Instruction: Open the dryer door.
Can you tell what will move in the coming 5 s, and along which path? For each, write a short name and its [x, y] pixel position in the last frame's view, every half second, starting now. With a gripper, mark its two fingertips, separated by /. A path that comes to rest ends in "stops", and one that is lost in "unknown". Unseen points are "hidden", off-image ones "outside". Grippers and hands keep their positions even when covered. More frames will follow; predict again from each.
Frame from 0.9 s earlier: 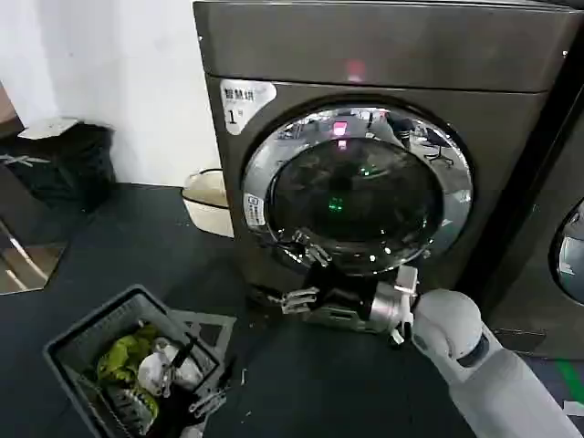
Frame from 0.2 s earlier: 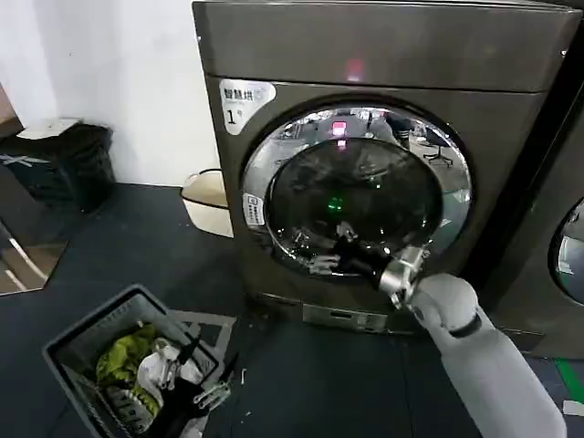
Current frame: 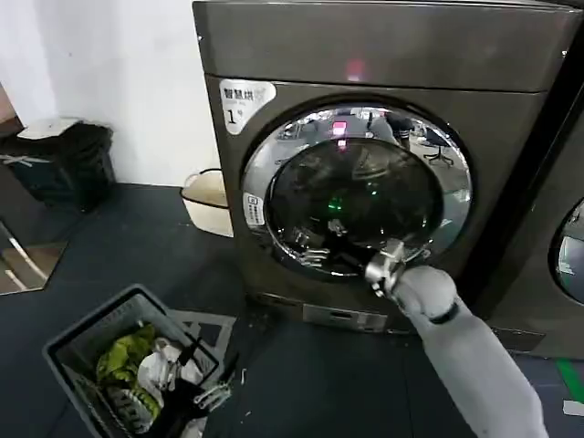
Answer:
round chrome-rimmed dryer door: [357, 192] [357, 192] [357, 192] [355, 208] [361, 229] [378, 260] [392, 278] [447, 296] [513, 307] [557, 301] [574, 288]
left gripper: [202, 336]/[239, 353] [203, 339]/[240, 357] [199, 333]/[237, 348] [174, 305]/[206, 319] [182, 279]/[209, 294] [241, 257]/[264, 274] [313, 270]/[331, 301] [377, 290]/[393, 331] [440, 304]/[457, 349] [506, 304]/[528, 350] [509, 271]/[540, 311]
right gripper: [307, 216]/[276, 244] [278, 211]/[251, 234] [265, 213]/[238, 237] [261, 244]/[242, 279] [280, 279]/[270, 326] [335, 320]/[334, 382] outside outside outside outside outside

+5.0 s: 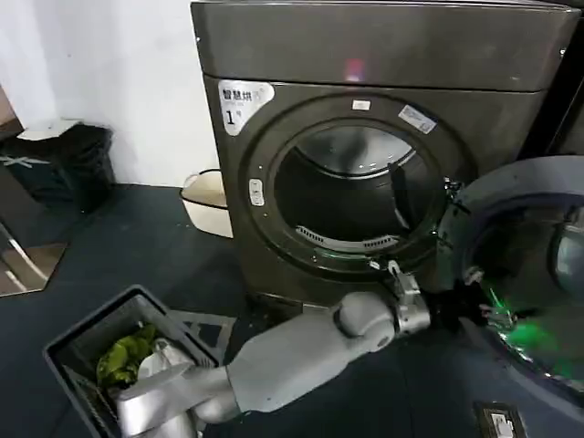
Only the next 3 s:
left gripper: [509, 271]/[540, 311] [450, 230]/[474, 276] [343, 248]/[363, 284] [225, 305]/[232, 346] [190, 314]/[187, 357] [154, 324]/[143, 368] [119, 334]/[99, 380]

